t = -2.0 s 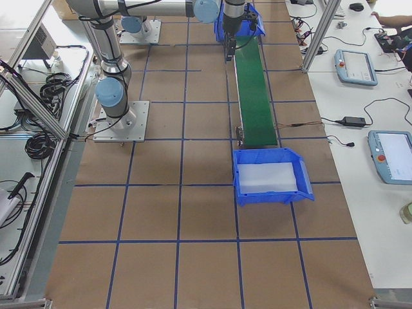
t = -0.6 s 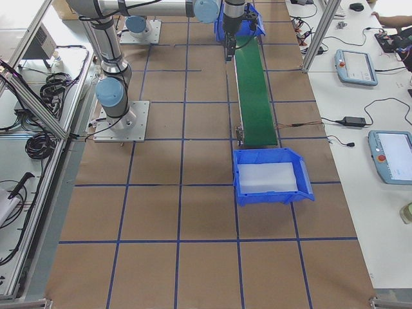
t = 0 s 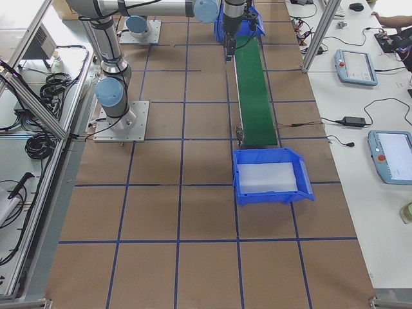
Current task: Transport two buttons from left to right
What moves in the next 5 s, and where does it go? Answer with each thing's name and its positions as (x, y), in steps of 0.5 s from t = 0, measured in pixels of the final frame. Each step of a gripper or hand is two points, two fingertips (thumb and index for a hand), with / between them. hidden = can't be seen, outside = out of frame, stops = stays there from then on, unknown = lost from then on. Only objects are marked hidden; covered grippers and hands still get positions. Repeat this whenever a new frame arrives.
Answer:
robot's left gripper: (241, 6)/(245, 13) (243, 11)/(246, 19) (246, 16)/(248, 22) (245, 18)/(247, 25) (244, 21)/(245, 27) (245, 23)/(245, 26) (249, 14)/(249, 17) outside (252, 3)/(254, 9) (257, 10)/(260, 18) (257, 13)/(260, 21)

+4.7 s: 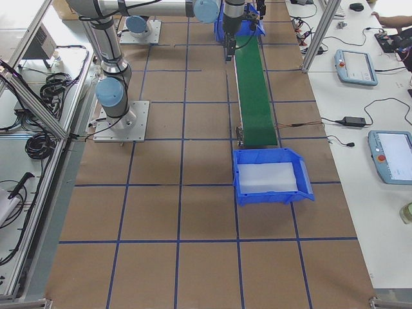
yellow-capped push button: hidden hidden hidden hidden hidden hidden (250, 33) (251, 39) (252, 47) (253, 50) (253, 52)
robot's left gripper: (257, 12)/(260, 20) (257, 14)/(259, 22) (256, 16)/(258, 22) (257, 13)/(259, 17) (255, 1)/(257, 5) (253, 1)/(255, 4) (252, 24)/(255, 28) (249, 32)/(252, 37) (249, 22)/(256, 32) (252, 3)/(255, 13) (245, 2)/(246, 11)

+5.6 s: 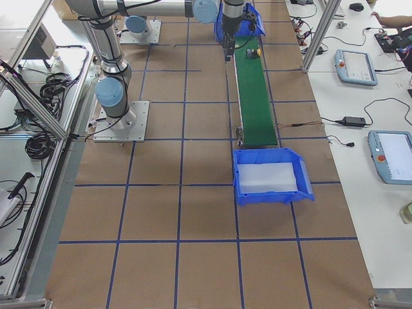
yellow-capped push button: (253, 53) (254, 55) (254, 56) (254, 58) (254, 60) (254, 62) (255, 63) (256, 66) (261, 79) (266, 91) (267, 112)
robot's left gripper: (236, 11)/(235, 19) (234, 17)/(233, 24) (234, 19)/(233, 26) (235, 18)/(235, 25) (236, 18)/(236, 24) (236, 20)/(236, 26) (236, 23)/(235, 28) (235, 24)/(235, 29) (235, 25)/(235, 29) (237, 19)/(237, 21) (239, 4)/(240, 7)
robot's right gripper: (225, 48)/(227, 61) (224, 49)/(226, 61) (228, 45)/(230, 57) (238, 46)/(240, 57) (248, 50)/(247, 62) (249, 56)/(248, 67) (249, 58)/(248, 69) (249, 63)/(249, 69) (253, 69)/(254, 73) (260, 84)/(261, 89) (257, 116)/(258, 122)

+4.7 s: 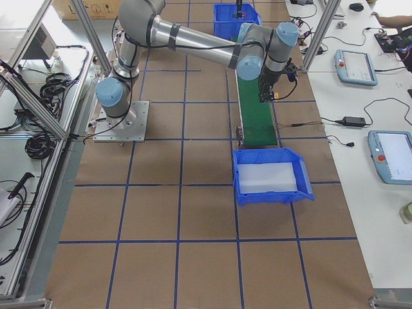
yellow-capped push button: (268, 97) (265, 123) (262, 150) (262, 168) (264, 172) (263, 173) (264, 174) (264, 176) (262, 177) stops
red-capped push button: (239, 15) (242, 19) (245, 22) (244, 30) (241, 40) (241, 41) (241, 43) (241, 44) (242, 46) (242, 47) hidden
robot's left gripper: (238, 14)/(238, 16) outside/(242, 1) (243, 11)/(245, 13) (244, 26)/(246, 29) (244, 21)/(250, 29) (245, 2)/(250, 10) outside outside outside outside outside
robot's right gripper: (260, 97)/(261, 103) (252, 133)/(254, 139) (247, 160)/(249, 167) (252, 167)/(254, 174) (254, 172)/(256, 179) (254, 173)/(256, 180) (255, 175)/(257, 182) (255, 175)/(257, 181) (255, 174)/(258, 182) (256, 174)/(259, 182) (265, 167)/(269, 176)

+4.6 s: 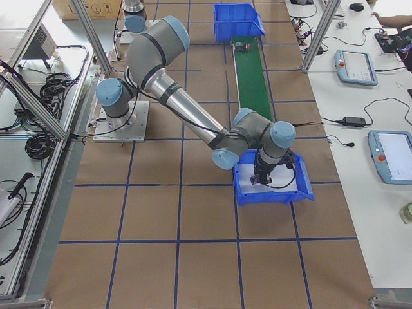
red-capped push button: (242, 47) hidden hidden hidden (243, 53) (243, 54) (243, 56) (243, 58) (243, 59) stops
human hand: (375, 15)/(372, 13) (371, 13)/(368, 9) (368, 11)/(364, 6) (365, 9)/(360, 3) (370, 10)/(365, 7) (370, 10)/(366, 7) (370, 11)/(367, 8) (371, 12)/(368, 9) (372, 12)/(368, 10) outside outside
robot's right gripper: (257, 174)/(259, 182) (267, 163)/(271, 173) (273, 126)/(282, 143) (274, 94)/(283, 110) (270, 67)/(277, 81) (269, 58)/(273, 72) (267, 60)/(271, 73) (253, 58)/(256, 72) (248, 57)/(250, 70) (248, 57)/(247, 70) (244, 54)/(244, 65)

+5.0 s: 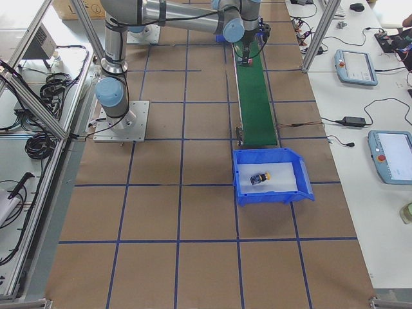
red-capped push button: (244, 62) (244, 63) (245, 65) (245, 66) (245, 67) (245, 69) (246, 70) (246, 72) (249, 73) (253, 78) (256, 98)
robot's right gripper: (244, 54)/(244, 65) (245, 55)/(243, 66) (248, 59)/(245, 70) (248, 60)/(244, 70) (248, 60)/(245, 71) (248, 61)/(245, 71) (248, 63)/(245, 72) (246, 66)/(244, 73) (246, 68)/(245, 73) (253, 73)/(253, 77) (259, 88)/(260, 93)

